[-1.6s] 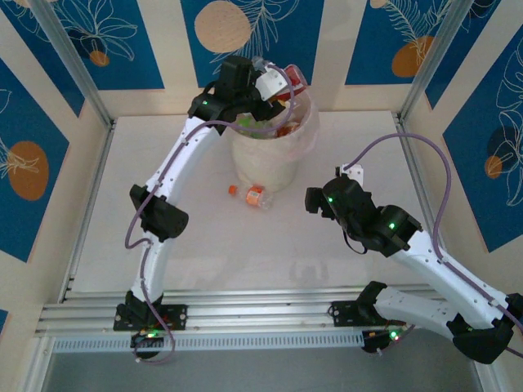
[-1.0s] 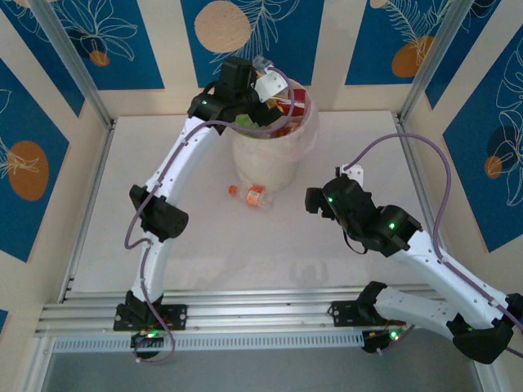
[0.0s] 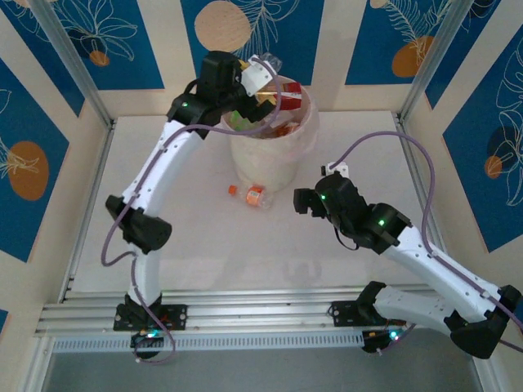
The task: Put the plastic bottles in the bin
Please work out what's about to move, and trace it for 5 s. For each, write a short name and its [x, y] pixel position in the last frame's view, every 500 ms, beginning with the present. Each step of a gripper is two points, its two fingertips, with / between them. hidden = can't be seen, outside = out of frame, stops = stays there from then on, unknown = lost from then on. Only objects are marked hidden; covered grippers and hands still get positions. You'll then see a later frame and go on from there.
clear bottle with orange cap: [253, 196] [253, 196] [253, 196] [248, 195] [244, 195] hidden [234, 202] [233, 185] [262, 128] [273, 109] [272, 107]
robot's left gripper: [248, 71]/[270, 99] [189, 82]/[226, 99] [164, 143]/[200, 142] [151, 159]/[186, 154] [147, 162]/[181, 155] [149, 174]/[180, 165] [147, 176]/[178, 166] [142, 174]/[173, 162] [148, 164]/[178, 152] [150, 159]/[180, 148] [151, 153]/[182, 142]
robot's right gripper: [302, 192]/[336, 190] [273, 200]/[303, 190] [254, 205]/[279, 190] [247, 205]/[270, 190] [242, 216]/[261, 199] [234, 212]/[252, 196] [236, 211]/[245, 201] [229, 203]/[238, 191] [262, 140]/[273, 126] [276, 121]/[285, 107] [275, 118]/[285, 101]

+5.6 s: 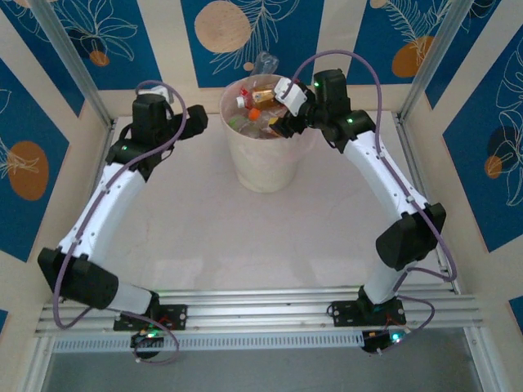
red and gold labelled bottle: [270, 99] [270, 99] [271, 99] [272, 100] [272, 101] [273, 101] [277, 105] [282, 109] [287, 110] stops
robot's left gripper: [169, 122]/[199, 113] [202, 109]/[225, 102] [221, 113]/[235, 111] [213, 107]/[237, 104] [220, 88]/[230, 86] [228, 93]/[234, 93] [244, 104]/[250, 105] [260, 111]/[266, 111] [254, 105]/[268, 106] [235, 79]/[254, 79] [227, 75]/[244, 71]
robot's right gripper: [272, 119]/[287, 96] [277, 103]/[295, 83] [282, 82]/[307, 67] [279, 71]/[305, 63] [287, 74]/[314, 69] [291, 77]/[317, 72] [300, 78]/[327, 74] [304, 82]/[331, 79] [300, 77]/[329, 76] [276, 49]/[303, 51] [263, 55]/[285, 55]

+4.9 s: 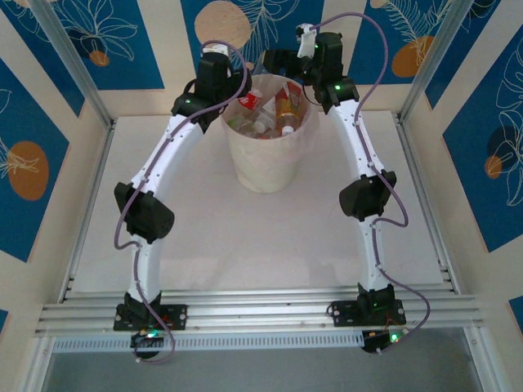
clear bottle with red label: [256, 84] [255, 85] [255, 86] [260, 90] [269, 88] [270, 87] [270, 87] [270, 87] [266, 87] [260, 88] [260, 91]
robot's left gripper: [226, 77]/[244, 74] [223, 61]/[239, 55] [237, 62]/[250, 57] [243, 62]/[258, 61] [249, 63]/[265, 66] [248, 64]/[266, 67] [224, 81]/[244, 80] [205, 84]/[226, 82] [196, 94]/[219, 91] [193, 95]/[216, 92] [192, 95]/[214, 92]
robot's right gripper: [265, 54]/[288, 55] [259, 57]/[277, 57] [259, 62]/[274, 61] [265, 72]/[276, 71] [268, 94]/[279, 91] [287, 77]/[308, 74] [278, 63]/[305, 64] [272, 65]/[291, 66] [271, 68]/[281, 66] [248, 77]/[260, 67] [254, 87]/[263, 74]

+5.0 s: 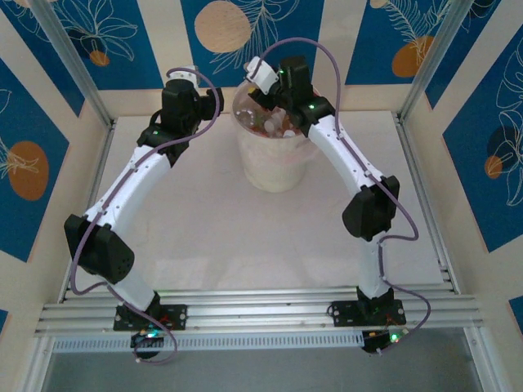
red and gold labelled bottle: [293, 114] [297, 119] [301, 119] [302, 119] [302, 118] [303, 117] stops
clear bottle with red label: [260, 91] hidden [260, 95] [264, 92] [270, 92] stops
robot's left gripper: [192, 95]/[214, 92] [195, 85]/[217, 82] [222, 81]/[242, 80] [238, 82]/[256, 82] [257, 92]/[274, 94] [242, 50]/[264, 49] [252, 63]/[269, 64] [266, 68]/[282, 76] [262, 73]/[280, 82] [250, 66]/[275, 77] [175, 127]/[211, 132]
robot's right gripper: [254, 87]/[263, 74] [258, 102]/[270, 81] [258, 130]/[271, 103] [284, 106]/[309, 85] [312, 95]/[341, 93] [315, 104]/[343, 107] [318, 110]/[346, 113] [321, 114]/[349, 118] [322, 114]/[351, 118] [332, 121]/[365, 127] [351, 173]/[384, 181]

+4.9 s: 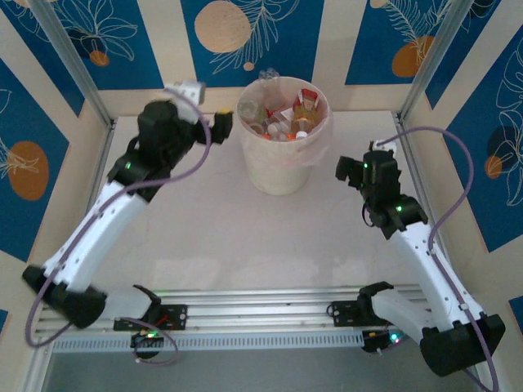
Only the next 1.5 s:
robot's left gripper: [192, 102]/[227, 111] [134, 198]/[168, 195] [132, 210]/[163, 205] [140, 197]/[169, 194]
robot's right gripper: [349, 160]/[382, 168] [350, 200]/[382, 205] [343, 196]/[371, 199] [335, 186]/[361, 187]

